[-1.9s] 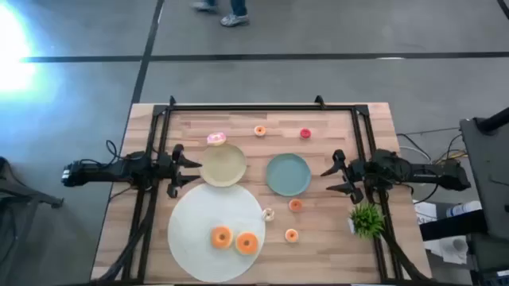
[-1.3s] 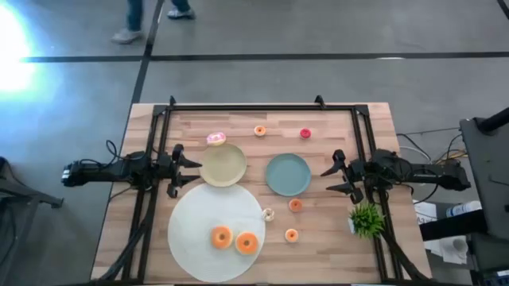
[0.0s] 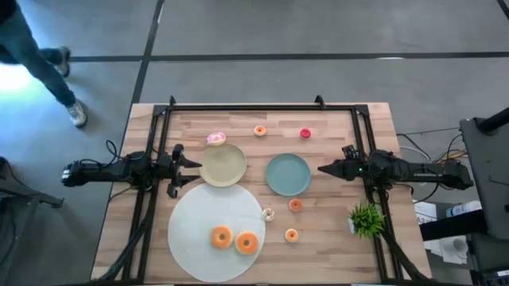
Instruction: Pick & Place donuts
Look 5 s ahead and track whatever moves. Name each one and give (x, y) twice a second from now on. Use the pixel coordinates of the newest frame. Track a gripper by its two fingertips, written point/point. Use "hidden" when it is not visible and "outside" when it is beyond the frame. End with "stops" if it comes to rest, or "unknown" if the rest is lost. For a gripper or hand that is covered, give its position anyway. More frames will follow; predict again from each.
small red donut: (305, 133) (305, 133) (305, 133) (307, 132) (307, 132) (304, 142) (298, 156) (296, 161) stops
robot's right gripper: (318, 168)/(317, 167) (308, 145)/(315, 148) (301, 135)/(309, 138) (308, 132)/(315, 134) (305, 133)/(312, 135) (307, 135)/(307, 135) (297, 159)/(297, 159) (291, 160)/(295, 158) (278, 144)/(284, 137) (259, 142)/(260, 134) (256, 137)/(257, 130)

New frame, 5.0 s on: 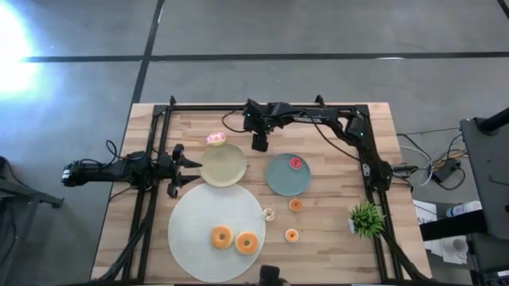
robot's right gripper: (256, 137)/(257, 130) (260, 135)/(263, 129) (259, 135)/(260, 129) (258, 138)/(260, 130) (260, 142)/(262, 134) (260, 141)/(262, 135) (264, 144)/(268, 139) (276, 148)/(280, 143) (277, 151)/(280, 146) (271, 150)/(271, 150) (259, 145)/(259, 145)

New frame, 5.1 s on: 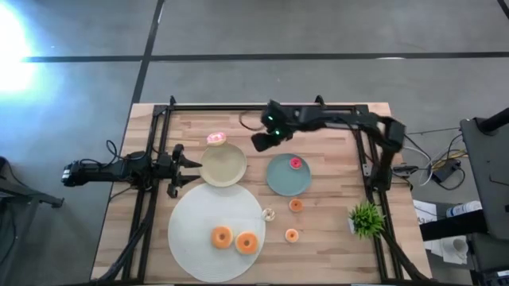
small yellow donut: hidden (269, 142) (268, 137) (266, 134) (262, 133) (262, 130) (262, 129) (262, 129) (262, 129) (264, 136) (267, 146)
robot's left gripper: (202, 168)/(201, 176) (202, 168)/(201, 177) (183, 135)/(178, 137) (202, 143)/(199, 142) (230, 132)/(227, 132) (254, 123)/(250, 124) (262, 124)/(257, 124) (262, 127)/(256, 127) (261, 128)/(258, 128) (260, 130)/(260, 130) (267, 146)/(267, 146)
robot's right gripper: (259, 147)/(259, 147) (265, 142)/(265, 142) (266, 137)/(266, 137) (262, 134)/(262, 134) (260, 133)/(260, 133) (261, 129)/(261, 129) (262, 129)/(262, 129) (263, 127)/(263, 127) (261, 128)/(261, 128) (264, 133)/(261, 133) (298, 133)/(302, 132)

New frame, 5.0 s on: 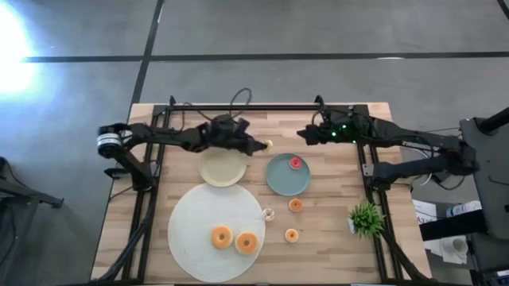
small yellow donut: (267, 146) (282, 163) stops
large pink donut: hidden hidden hidden hidden hidden (216, 139) (216, 139) (216, 139) (216, 139) hidden (212, 156)
robot's left gripper: (267, 146)/(267, 146) (281, 161)/(281, 161) (279, 159)/(282, 163) (270, 152)/(273, 158) (224, 135)/(228, 141) (212, 135)/(214, 142) (213, 135)/(215, 142) (216, 137)/(218, 144) (216, 137)/(218, 143) (218, 138)/(218, 139) (212, 158)/(212, 159)

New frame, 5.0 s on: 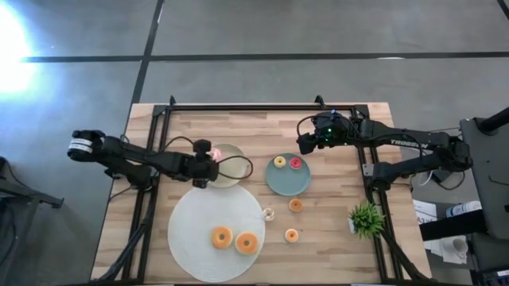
large pink donut: (212, 156) hidden hidden (212, 171) (212, 171) (212, 171) (212, 171) (212, 171) (212, 171) (212, 171) hidden
small blue-iced donut: (292, 235) (292, 235) (292, 235) (292, 235) hidden hidden hidden hidden hidden (268, 171) (243, 146)
robot's left gripper: (212, 158)/(212, 159) (207, 167)/(207, 173) (211, 165)/(211, 172) (208, 164)/(210, 171) (205, 163)/(206, 170) (205, 163)/(206, 170) (205, 163)/(206, 171) (205, 163)/(206, 170) (206, 163)/(208, 170) (213, 154)/(216, 162) (226, 146)/(230, 153)
robot's right gripper: (297, 142)/(302, 140) (296, 142)/(302, 140) (291, 155)/(295, 152) (294, 202)/(296, 197) (302, 234)/(302, 227) (292, 247)/(292, 240) (292, 246)/(292, 238) (295, 237)/(295, 232) (291, 223)/(291, 223) (268, 169)/(268, 169) (246, 143)/(246, 143)

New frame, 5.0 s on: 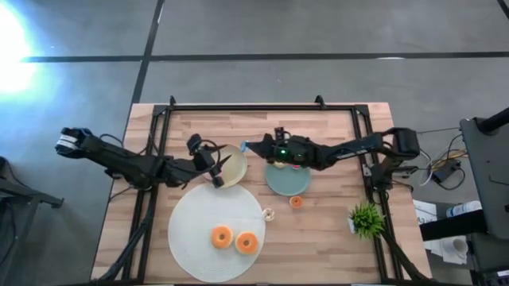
small red donut: (295, 163) (295, 163) (295, 163) (295, 163) (295, 163) (295, 163) (295, 163) (295, 163) (295, 163) (284, 165) (283, 166)
small yellow donut: (279, 161) (279, 161) (279, 161) (279, 161) (279, 161) (279, 161) (279, 161) (279, 161) (279, 161) hidden (267, 164)
small blue-iced donut: (243, 146) (229, 140) (225, 139) (225, 140) (226, 142) (227, 150) (246, 167) (274, 171) hidden hidden (266, 180)
teal plate: (288, 175) (288, 175) (288, 175) (288, 175) (288, 175) (288, 175) (288, 175) (288, 175) (288, 175) (276, 177) (275, 178)
robot's left gripper: (226, 146)/(230, 153) (222, 141)/(227, 147) (219, 138)/(225, 144) (222, 139)/(227, 145) (225, 140)/(226, 141) (225, 146)/(225, 146) (247, 164)/(247, 164) (272, 170)/(272, 170) (274, 170)/(274, 172) (262, 169)/(261, 175) (253, 154)/(254, 162)
robot's right gripper: (246, 143)/(246, 143) (229, 135)/(229, 135) (229, 137)/(229, 137) (229, 137)/(229, 137) (228, 141)/(228, 141) (234, 146)/(237, 147) (291, 132)/(299, 131) (315, 135)/(321, 135) (318, 133)/(324, 134) (316, 138)/(321, 138) (314, 182)/(319, 178)

